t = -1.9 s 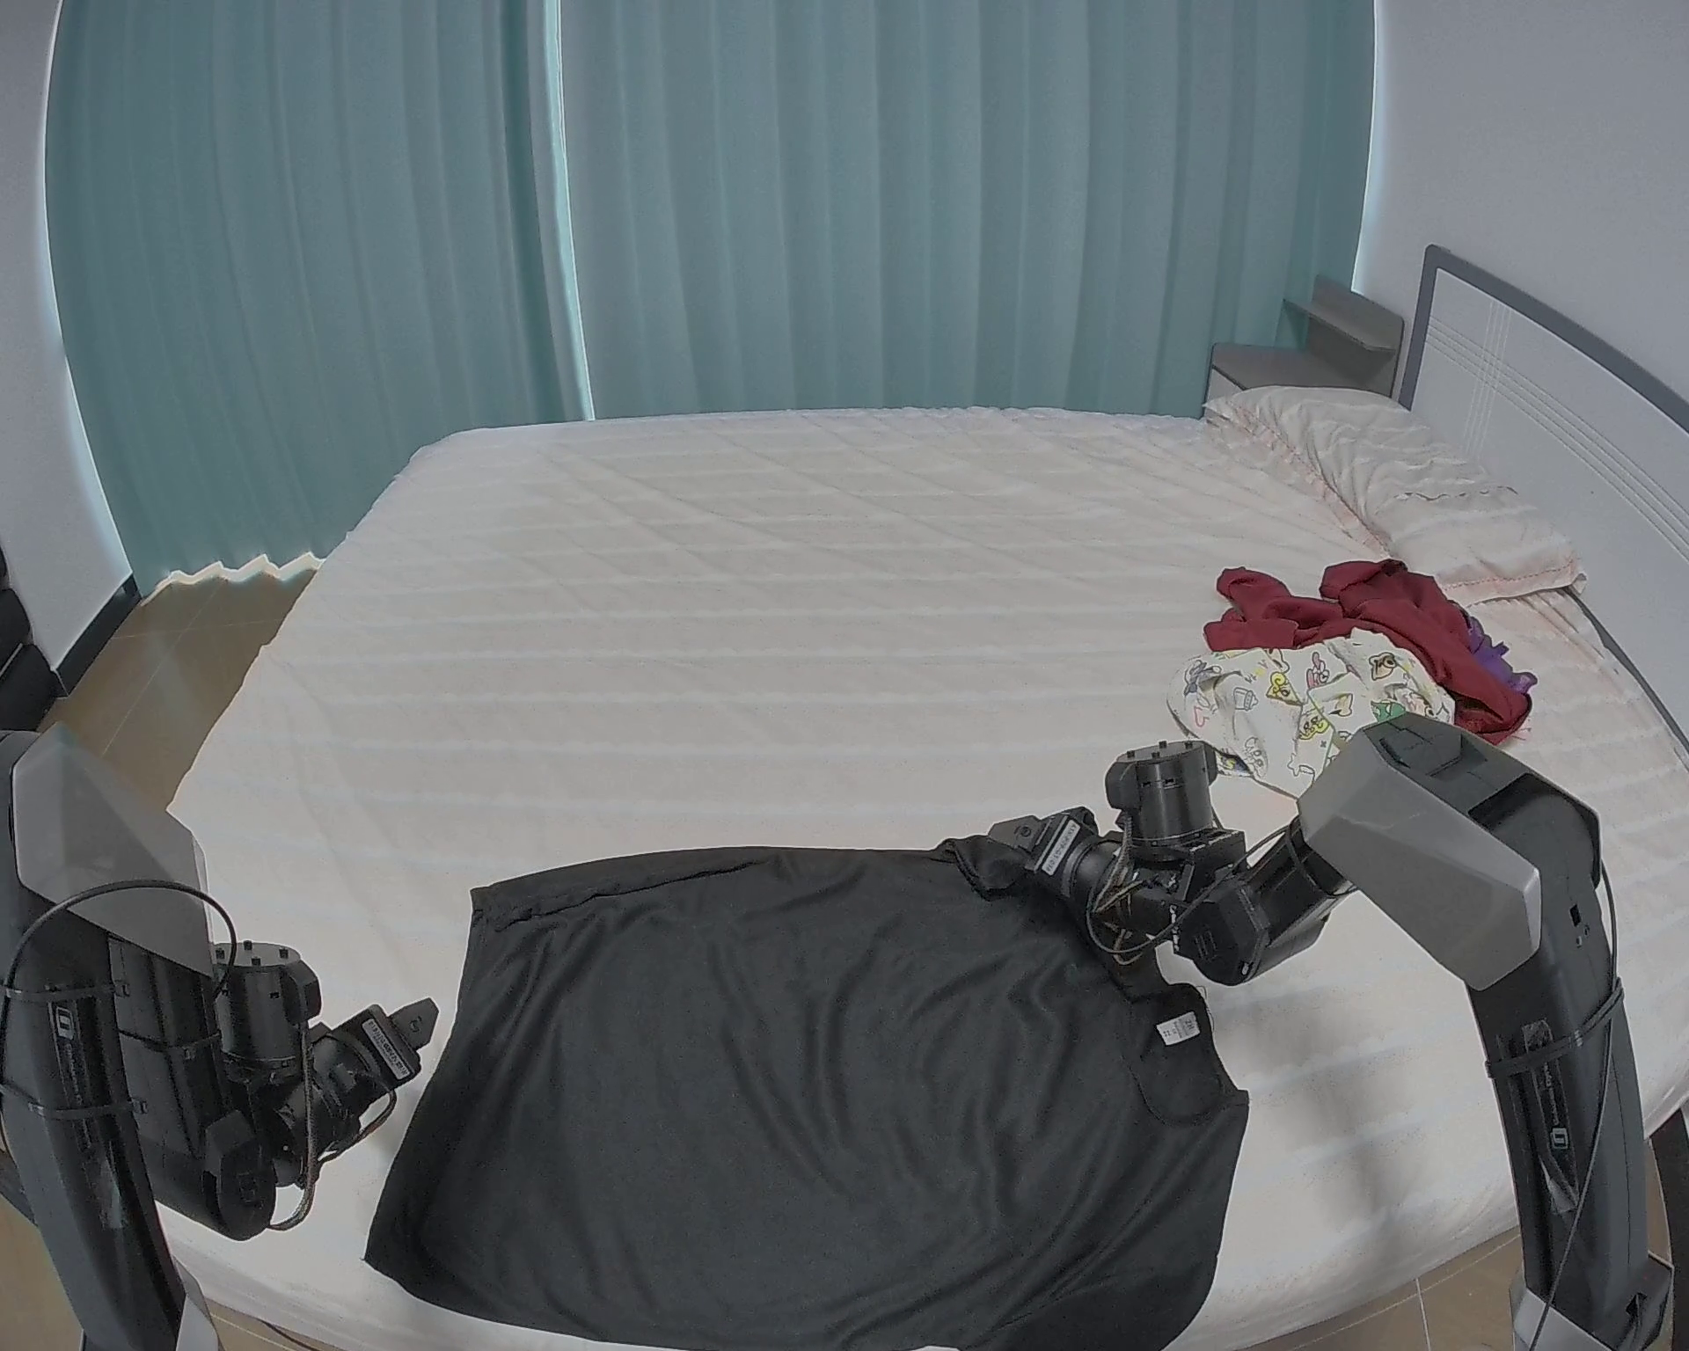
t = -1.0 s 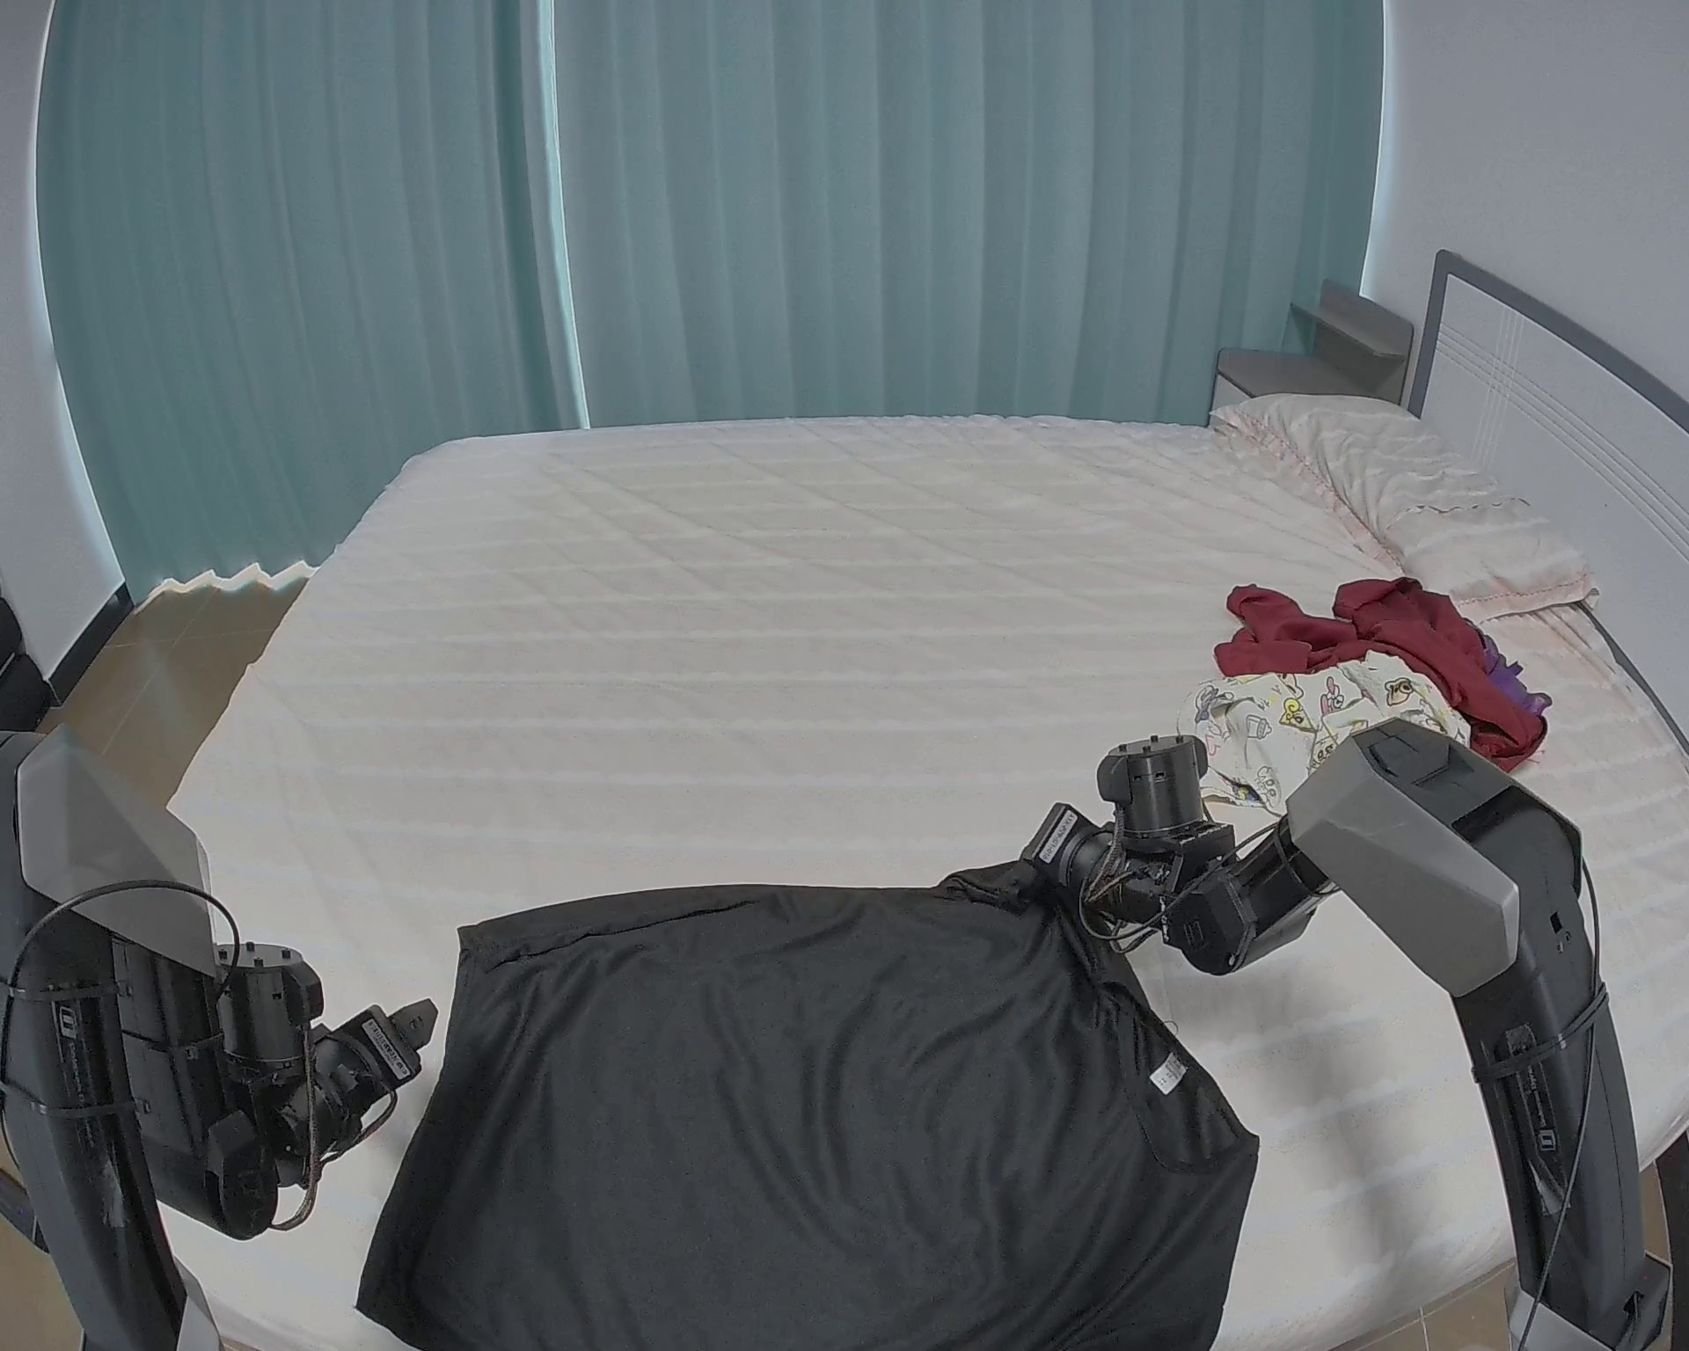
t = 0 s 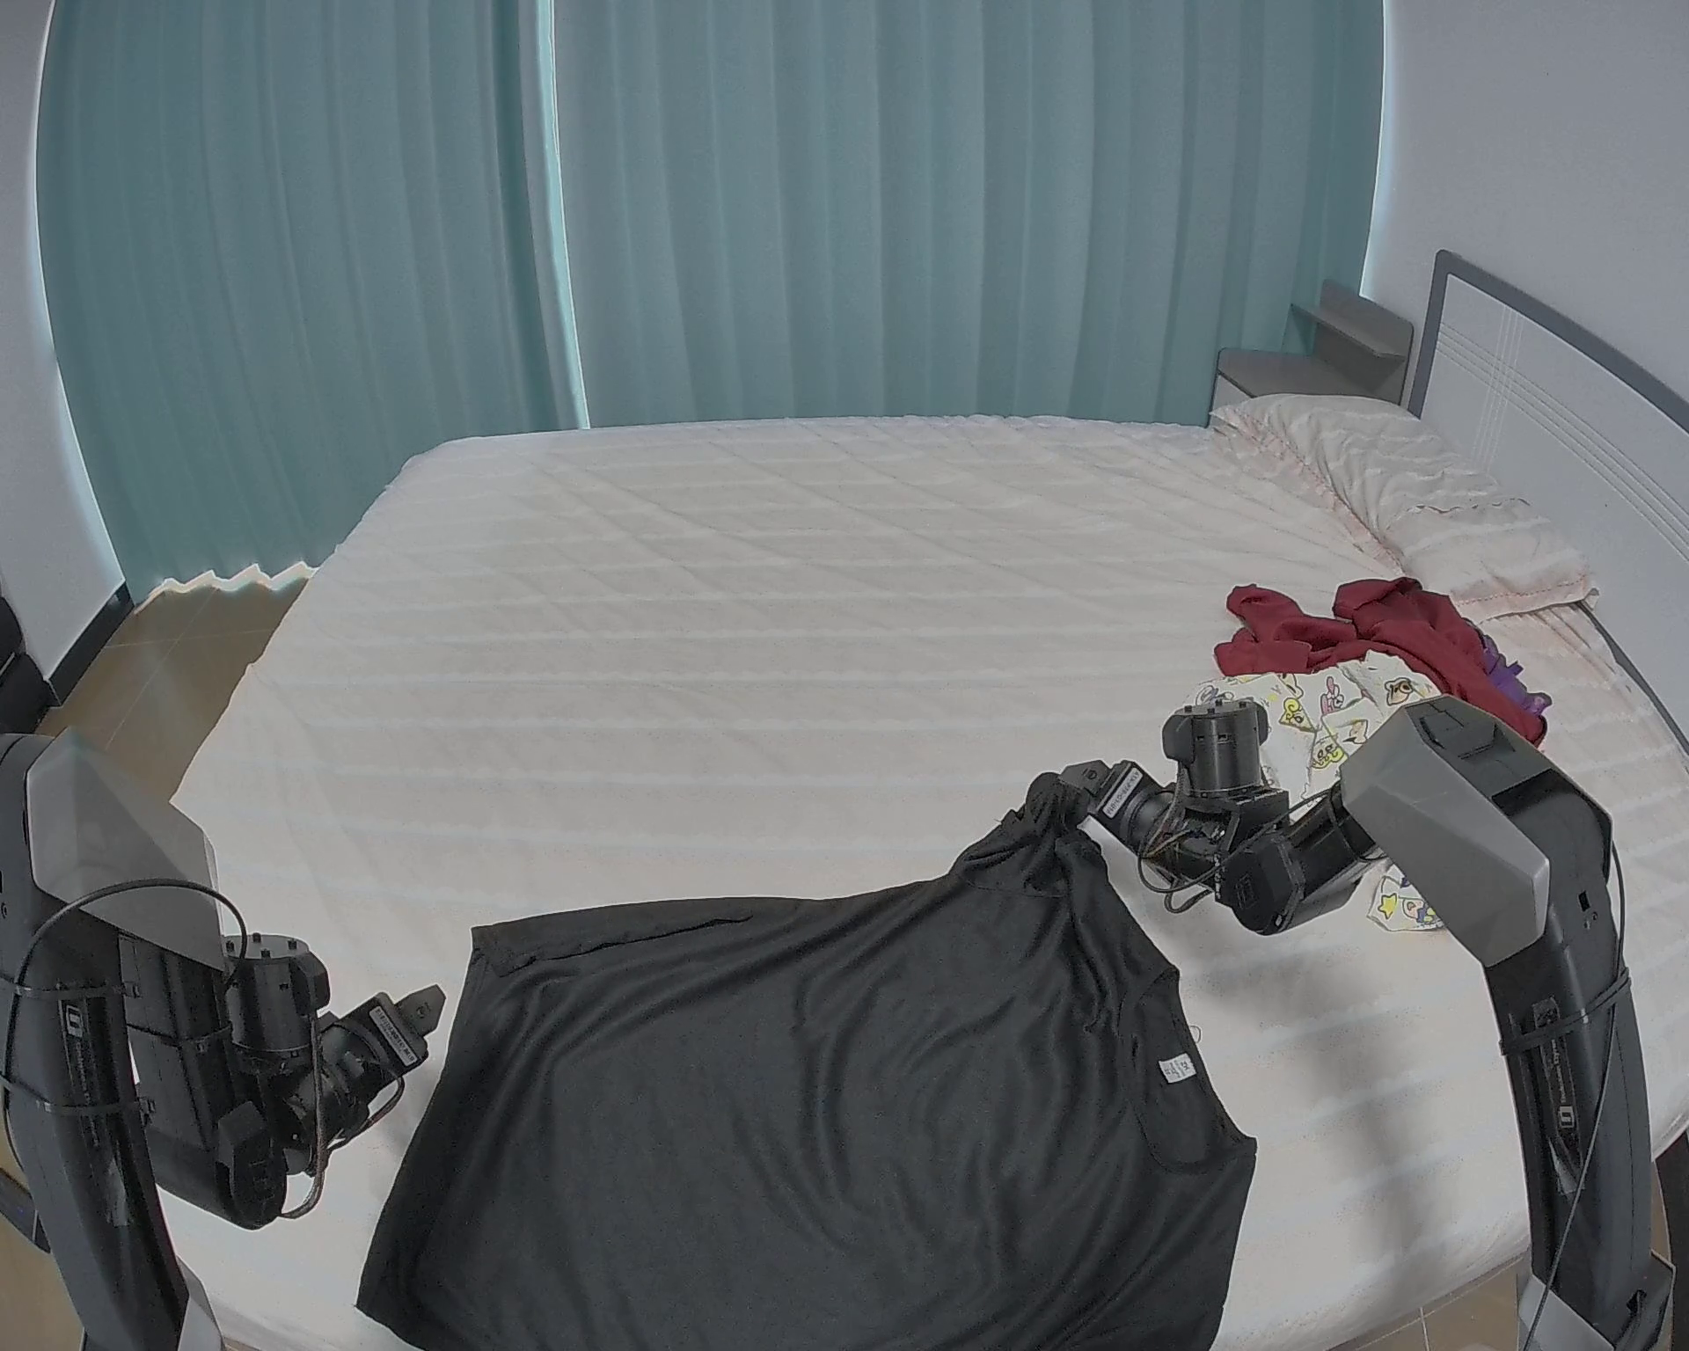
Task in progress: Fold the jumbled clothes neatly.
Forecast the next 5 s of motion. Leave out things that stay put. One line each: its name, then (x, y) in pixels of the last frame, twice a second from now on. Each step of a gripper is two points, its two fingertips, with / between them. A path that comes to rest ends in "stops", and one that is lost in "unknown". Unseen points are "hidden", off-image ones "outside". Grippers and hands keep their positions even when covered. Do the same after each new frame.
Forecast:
black T-shirt: (826, 1135) (826, 1135) (826, 1135) (826, 1135) (815, 1119) (805, 1106) stops
robot's left gripper: (350, 1051)/(434, 997) (404, 969)/(485, 915) (469, 928)/(555, 889) (502, 931)/(521, 925) (467, 865)/(472, 863) (426, 833)/(431, 831) (429, 840)/(434, 838) (432, 849)/(437, 847) (438, 855)/(443, 853) (410, 891)/(490, 855) (376, 913)/(457, 869)
robot's right gripper: (1070, 774)/(1139, 837) (1094, 822)/(1166, 884) (1110, 857)/(1184, 918) (1110, 863)/(1185, 920) (1106, 868)/(1181, 924) (1104, 876)/(1181, 930) (1097, 924)/(1174, 955) (1164, 896)/(1169, 899) (1172, 846)/(1176, 848) (1127, 850)/(1188, 881) (1177, 841)/(1249, 890)

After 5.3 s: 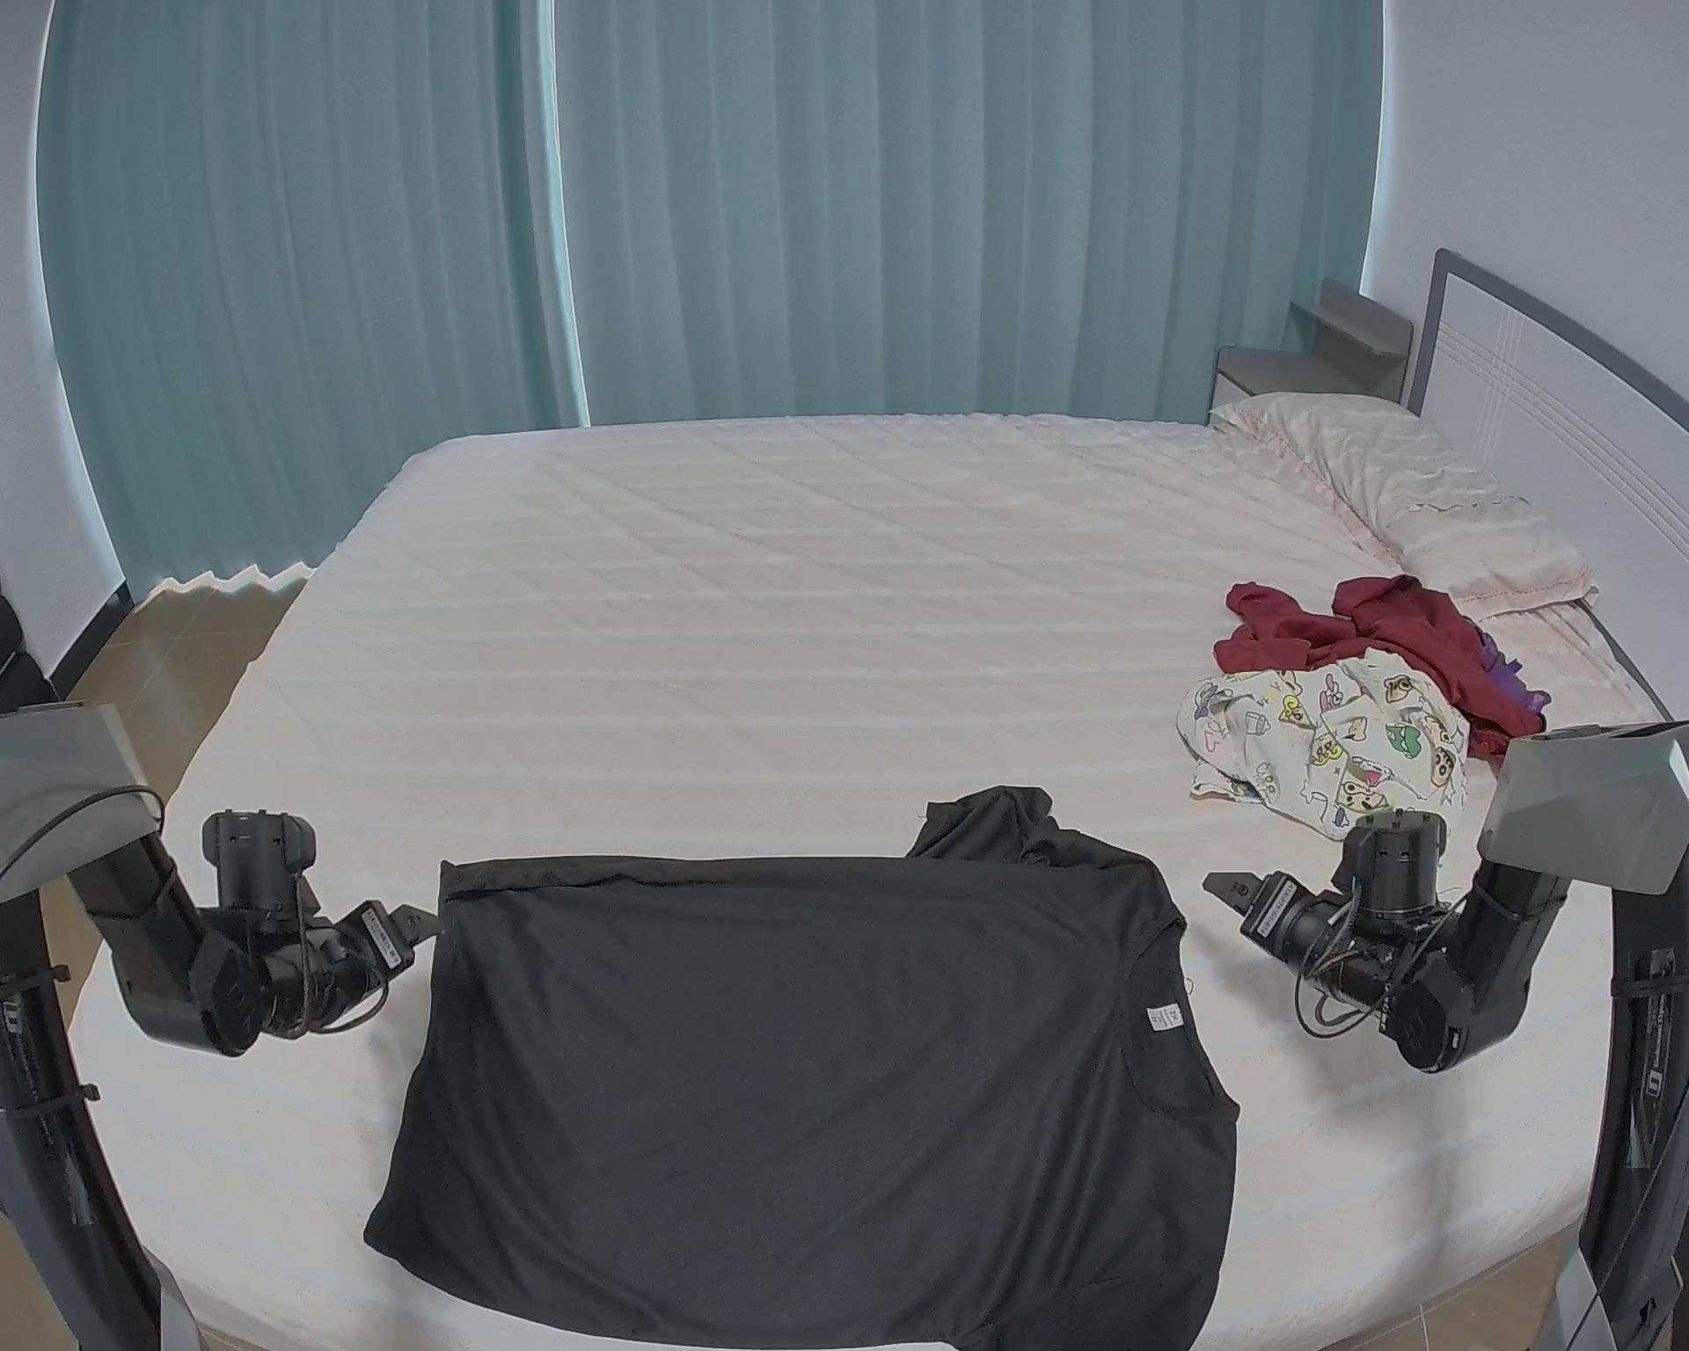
black T-shirt: (810, 1095) (823, 1021) (826, 968) (826, 968) (823, 968) (818, 962) (813, 947) stops
robot's left gripper: (356, 984)/(436, 926) (346, 1119)/(427, 1061) (354, 1110)/(436, 1056) (391, 1116)/(479, 1071) (431, 1107)/(435, 1105) (415, 1128)/(420, 1126) (416, 1135)/(421, 1133) stops
robot's right gripper: (1211, 879)/(1282, 934) (1215, 919)/(1287, 973) (1197, 932)/(1272, 984) (1188, 934)/(1264, 985) (1140, 1003)/(1224, 1036) (1122, 1025)/(1198, 1043) (1153, 924)/(1159, 926) (1110, 894)/(1188, 907) (1170, 908)/(1252, 937) (1094, 1071)/(1177, 1104) (1064, 1190)/(1161, 1195)

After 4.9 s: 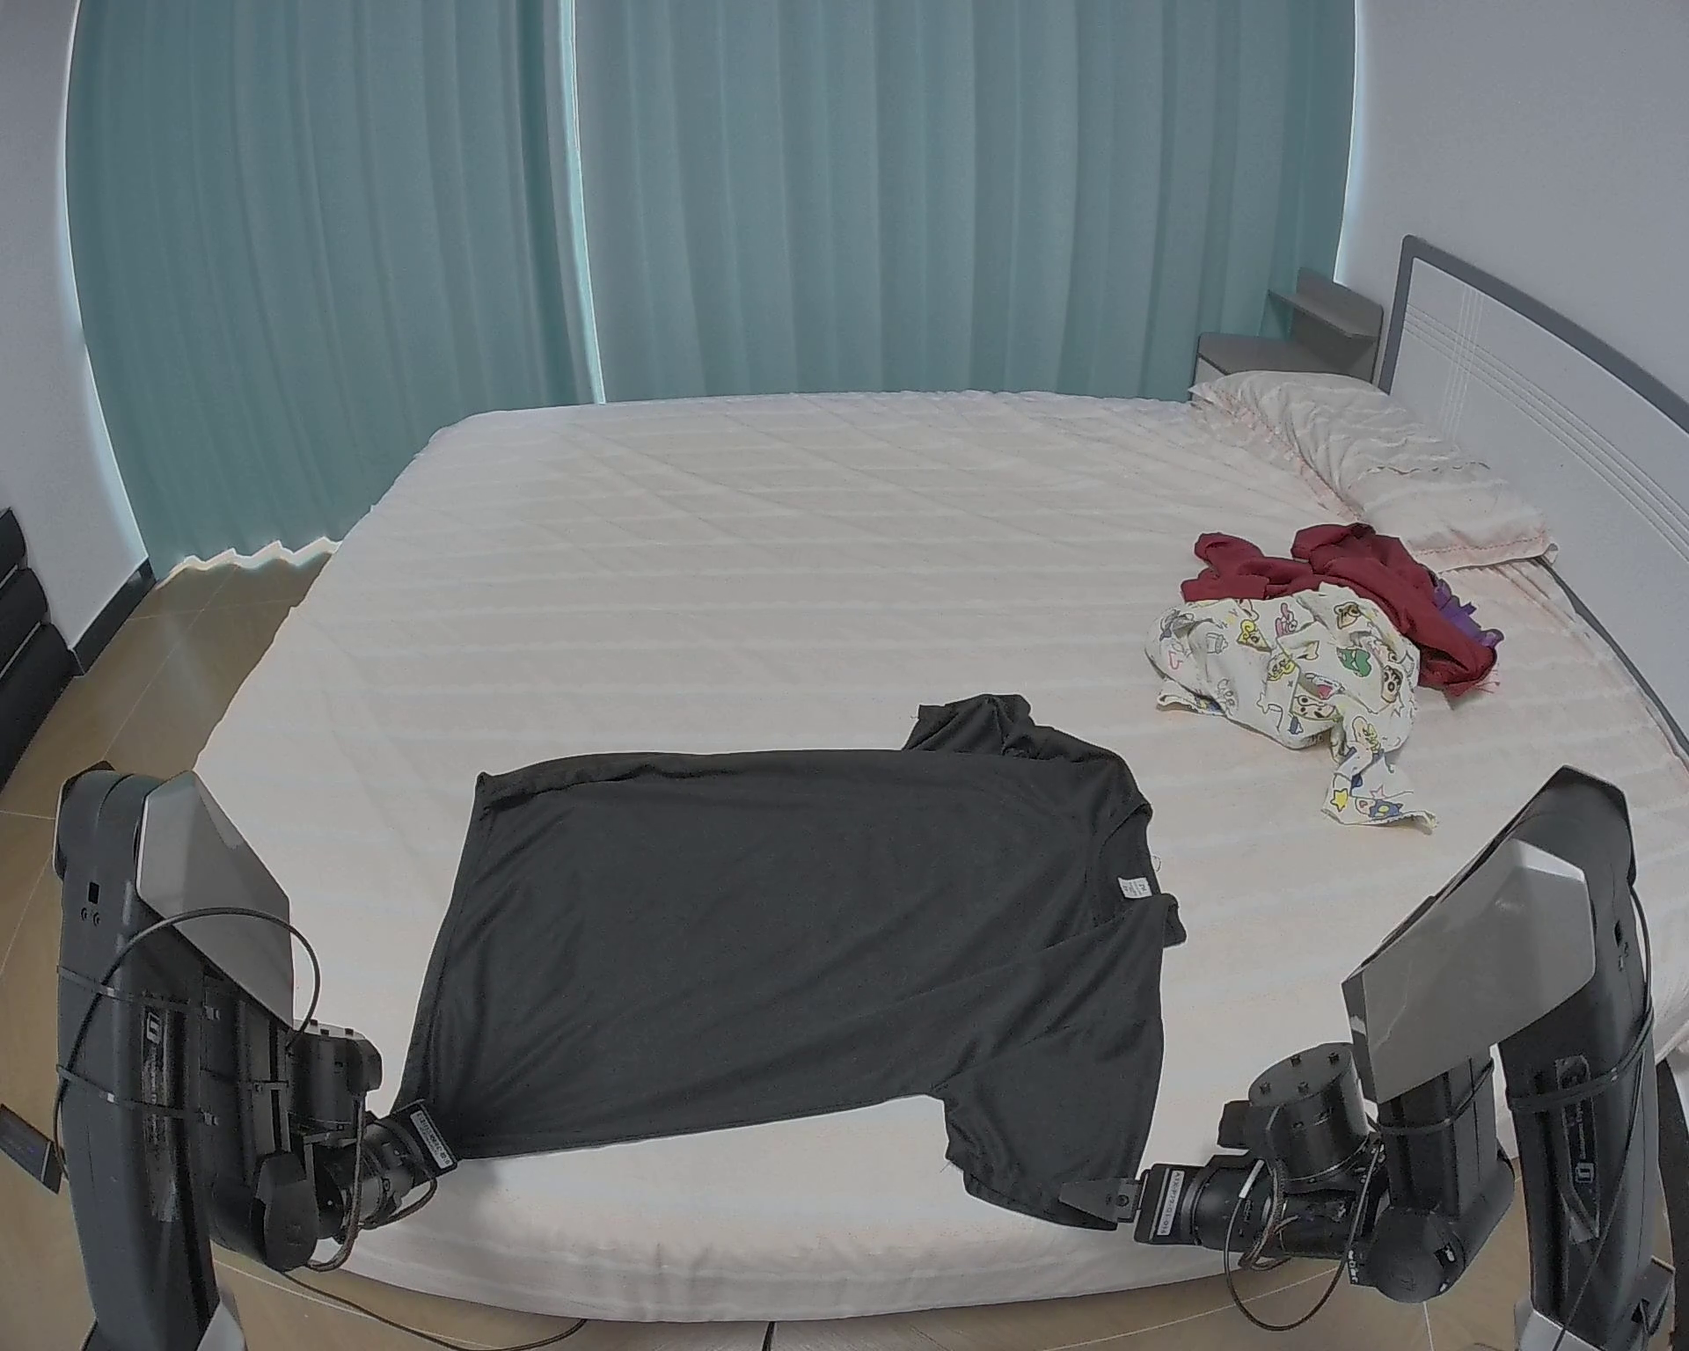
black T-shirt: (810, 942) (810, 942) (810, 942) (815, 960) (815, 983) (813, 1008) (807, 1038) (804, 1021) (803, 977) (807, 970) (808, 964)
robot's left gripper: (421, 1141)/(426, 1139) (422, 1143)/(427, 1141) (422, 1143)/(427, 1141) (420, 1143)/(425, 1141) (390, 1141)/(395, 1139) (371, 1176)/(378, 1175) (356, 1212)/(363, 1213) (351, 1172)/(358, 1172) (360, 1082)/(366, 1081) (387, 1026)/(392, 1024) (408, 1005)/(414, 1003)
robot's right gripper: (1070, 1186)/(1166, 1194) (1045, 1196)/(1149, 1193) (1090, 1190)/(1108, 1189) (1175, 1177)/(1181, 1178) (1222, 1232)/(1228, 1232) (1235, 1248)/(1241, 1247) (1246, 1290)/(1252, 1288) (1244, 1199)/(1251, 1198) (1218, 1022)/(1224, 1022) (1185, 944)/(1191, 945) (1166, 942)/(1172, 943)

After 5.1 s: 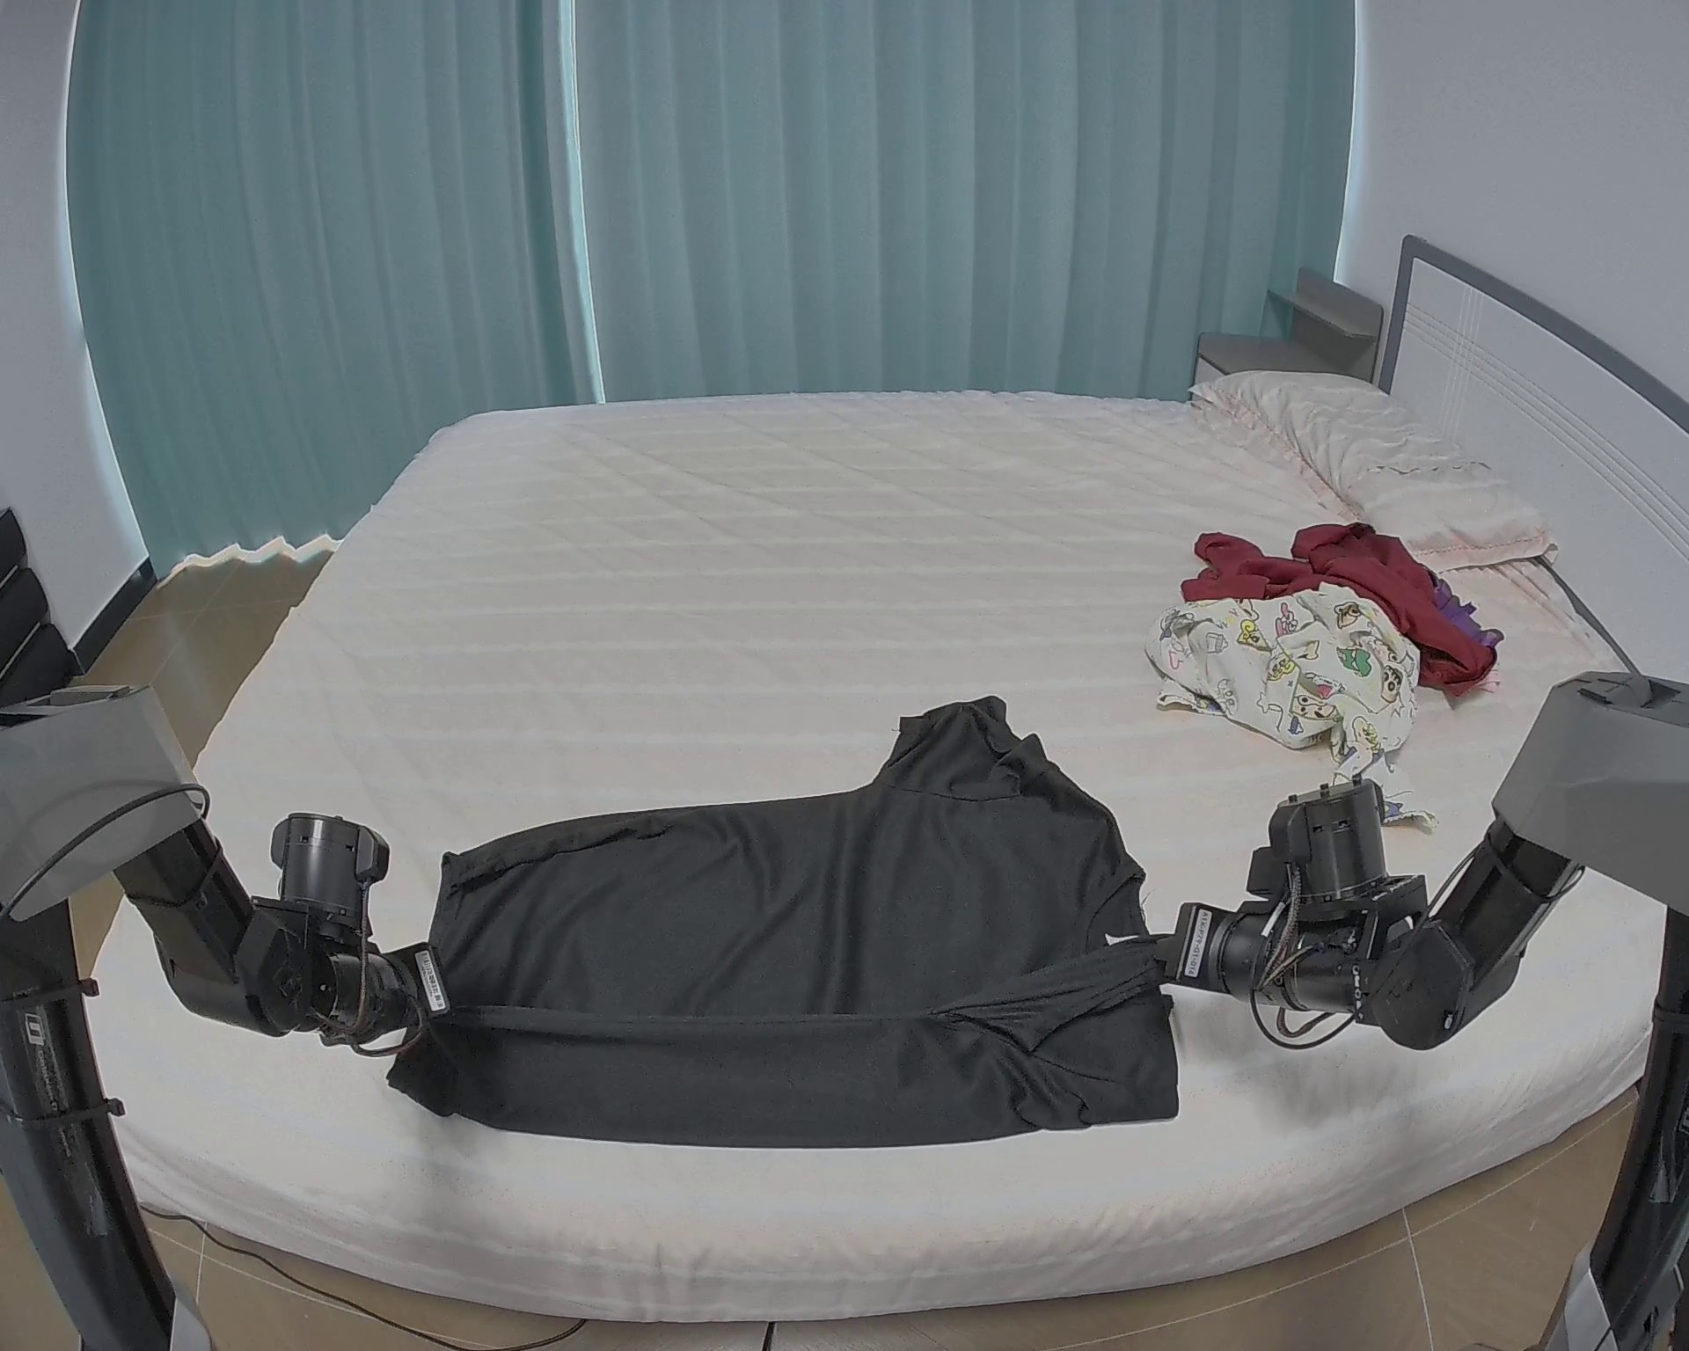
robot's left gripper: (412, 1002)/(418, 1000) (423, 1012)/(431, 1009) (352, 1015)/(448, 981) (358, 1109)/(439, 1041) (384, 1148)/(462, 1079) (393, 1165)/(470, 1100) stops
robot's right gripper: (1162, 945)/(1168, 947) (1140, 954)/(1155, 958) (1116, 903)/(1201, 952) (1114, 876)/(1188, 951) (1076, 905)/(1159, 962) (1051, 900)/(1138, 951) (1037, 887)/(1127, 929) (1107, 920)/(1113, 922) (1122, 904)/(1128, 906) (1131, 897)/(1137, 899) (1148, 950)/(1154, 951)

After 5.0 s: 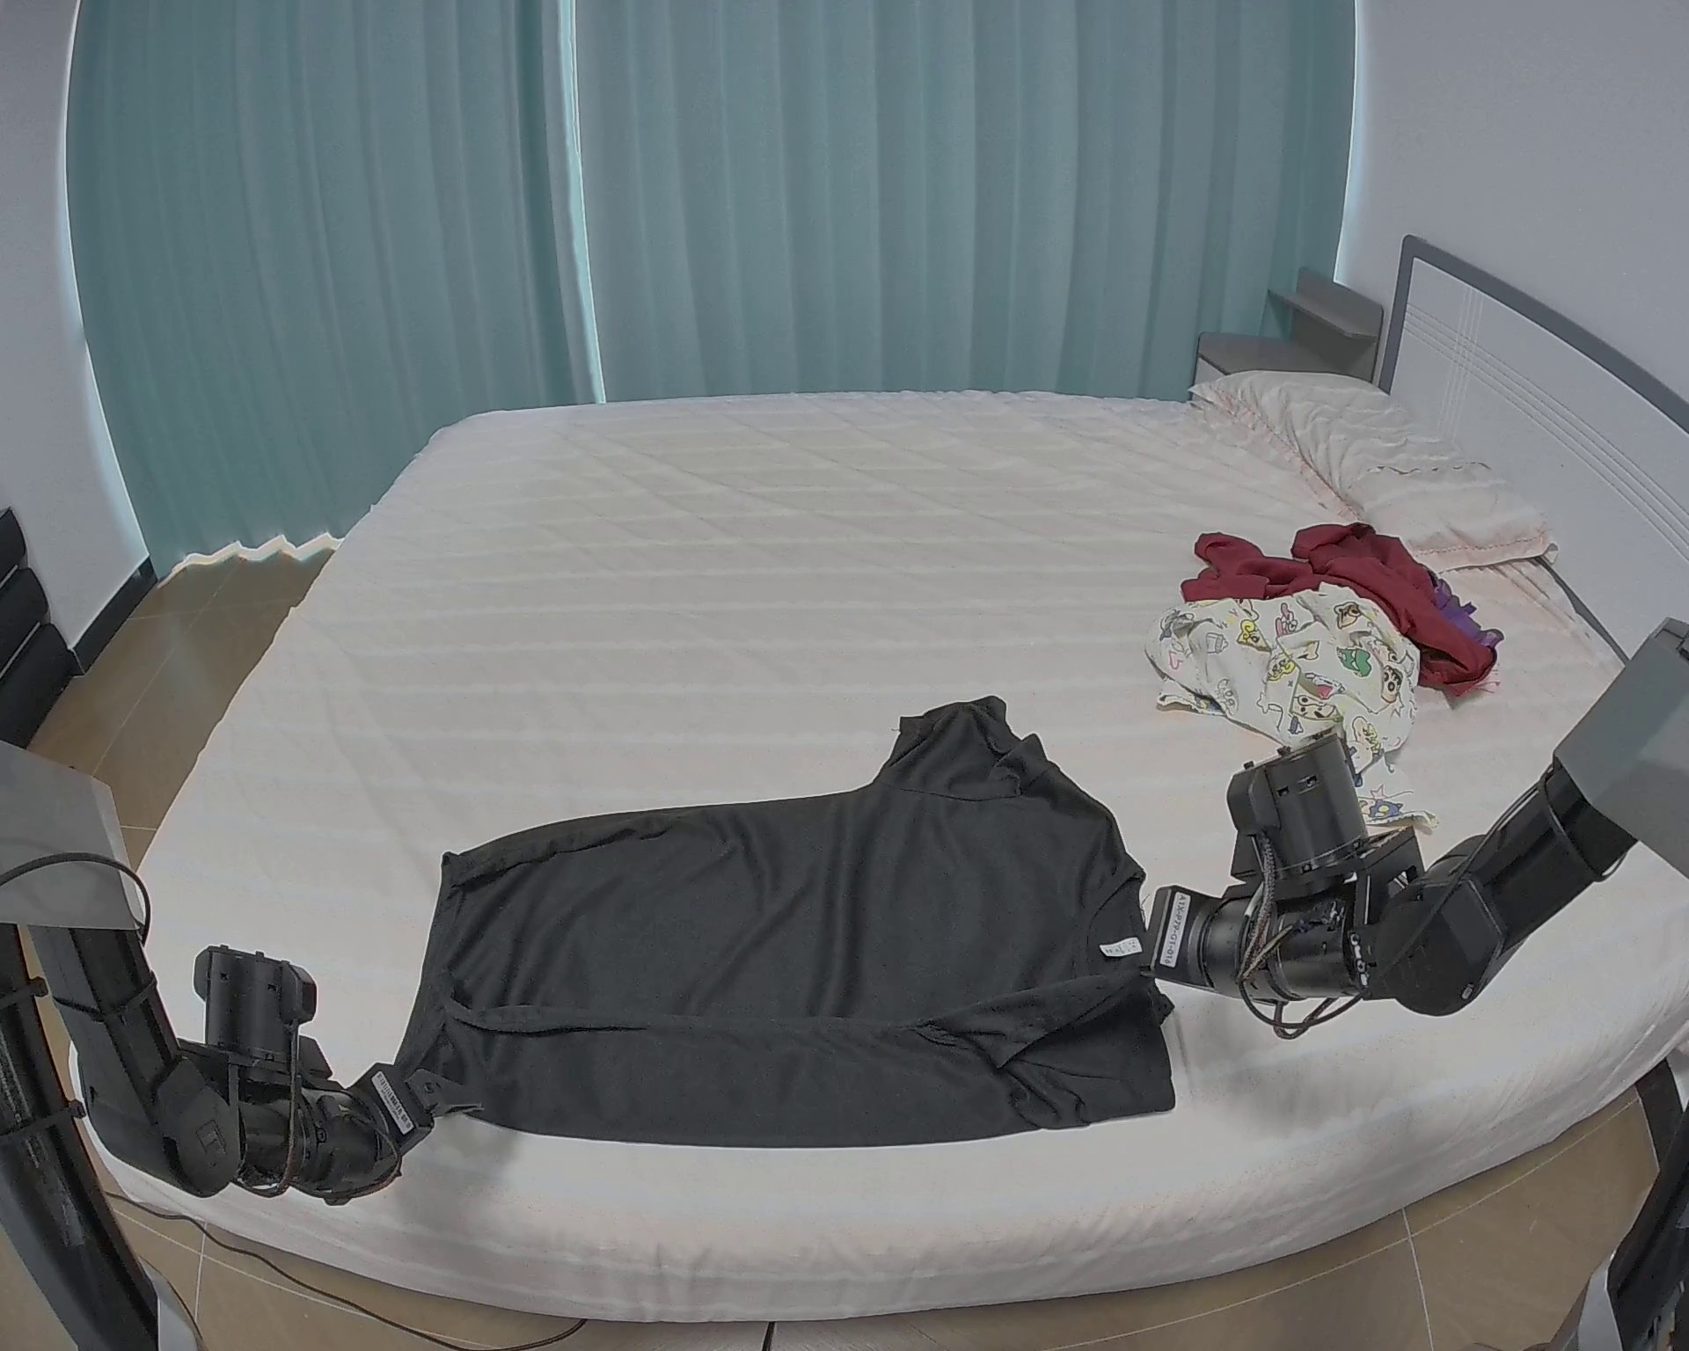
robot's right gripper: (1148, 950)/(1154, 951) (1154, 1019)/(1161, 1020) (1101, 1045)/(1218, 1064) (1037, 1005)/(1146, 1031) (1099, 1022)/(1113, 1026) (1122, 1003)/(1127, 1004) (1114, 983)/(1136, 989) (1044, 949)/(1150, 982) (934, 1064)/(1057, 1081) (905, 1084)/(1027, 1097) (987, 1091)/(1004, 1093)

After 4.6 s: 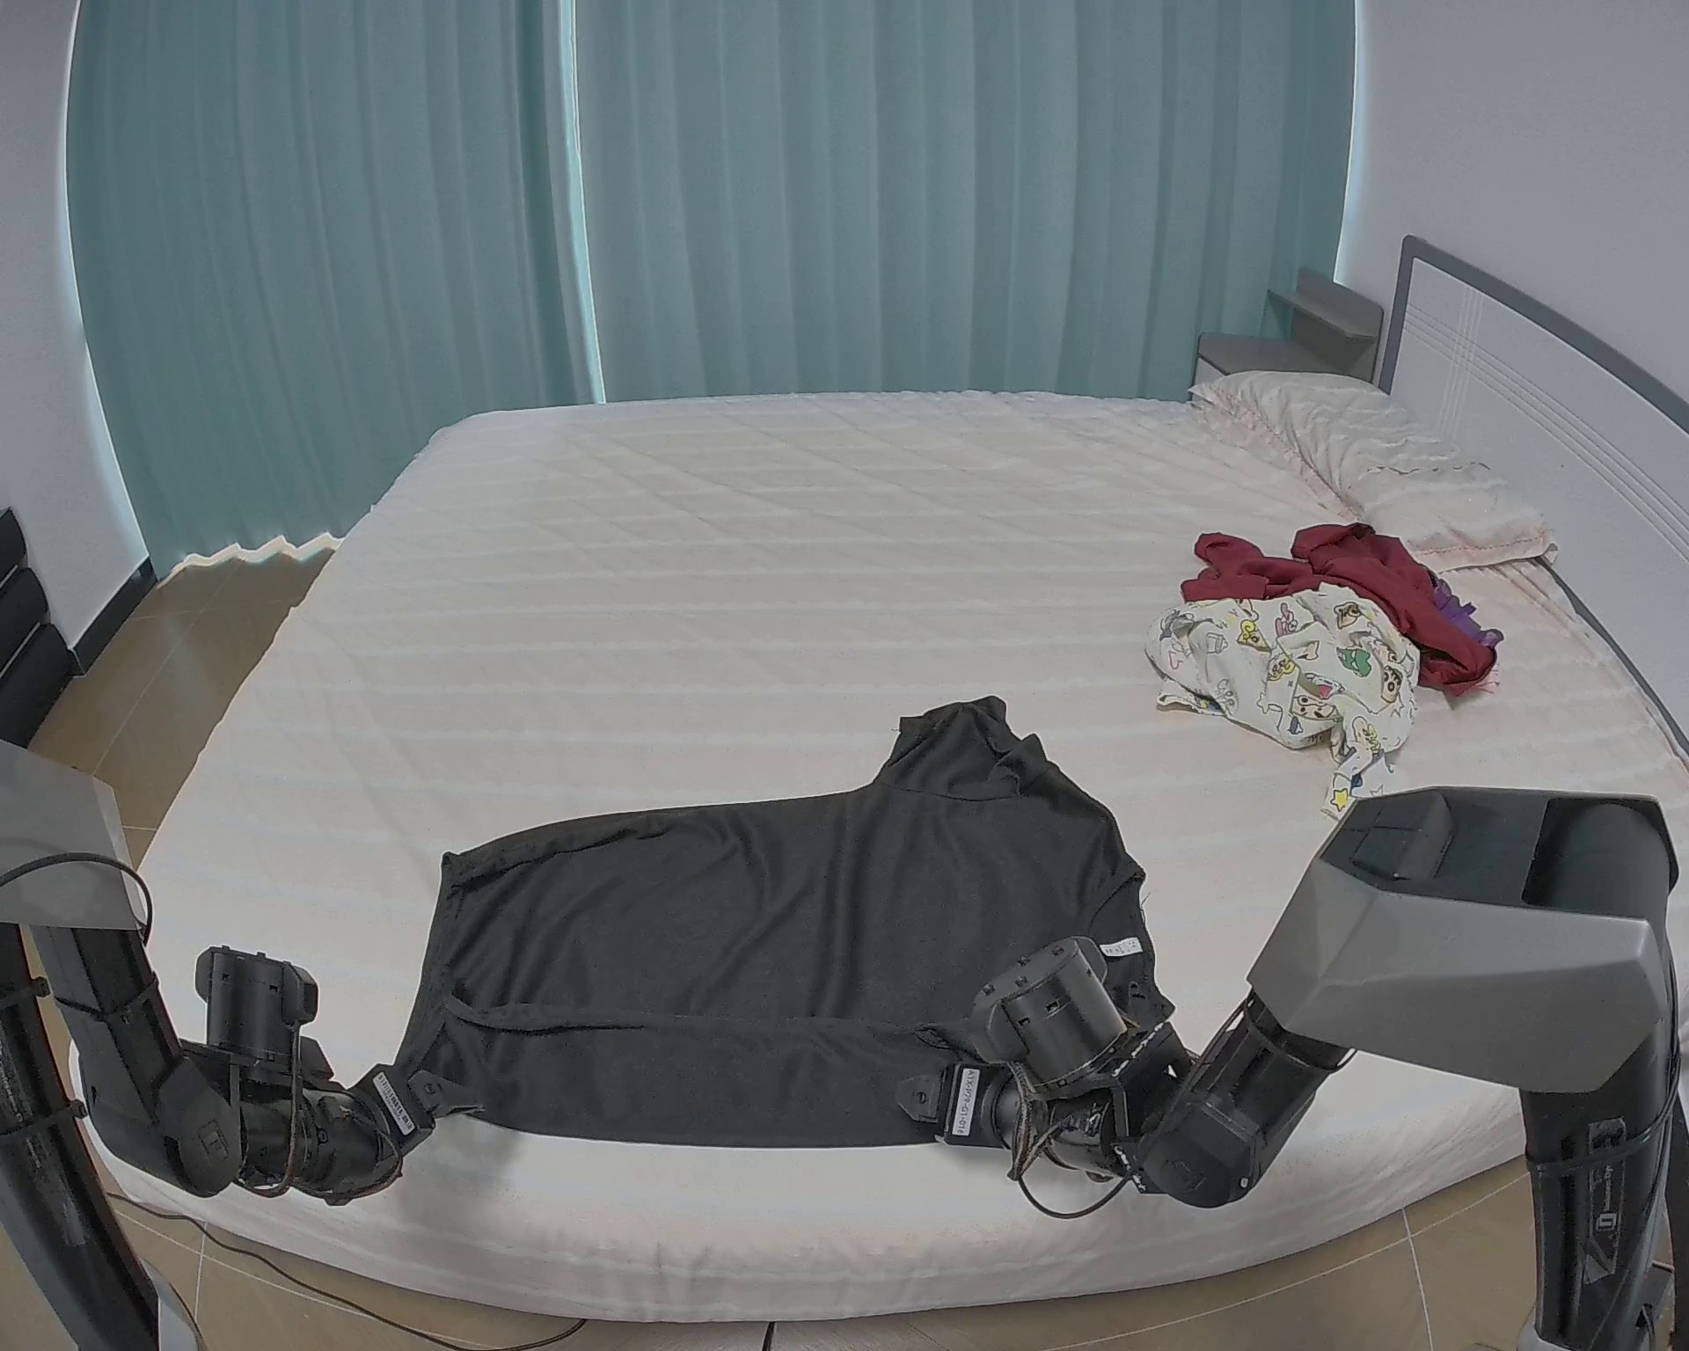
black T-shirt: (805, 963) (805, 963) (805, 963) (805, 963) (805, 963) (805, 963) (805, 963) (805, 963) (805, 971) (805, 1002) (805, 1019)
robot's left gripper: (396, 1168)/(474, 1104) (396, 1168)/(474, 1104) (396, 1168)/(474, 1103) (396, 1169)/(474, 1104) (396, 1169)/(474, 1105) (396, 1168)/(474, 1103) (396, 1169)/(474, 1104) (383, 1124)/(458, 1056) (357, 1001)/(434, 932) (372, 1018)/(449, 951) (409, 1055)/(503, 1029)
robot's right gripper: (908, 1084)/(1031, 1097) (995, 1096)/(1002, 1097) (985, 1101)/(1061, 1106) (1018, 1059)/(1134, 1100) (1072, 1029)/(1175, 1082) (1109, 1061)/(1123, 1068) (1124, 1074)/(1131, 1077) (1072, 1026)/(1172, 1077) (1087, 1004)/(1187, 1055) (1089, 1003)/(1189, 1054) (1093, 1030)/(1197, 1071)

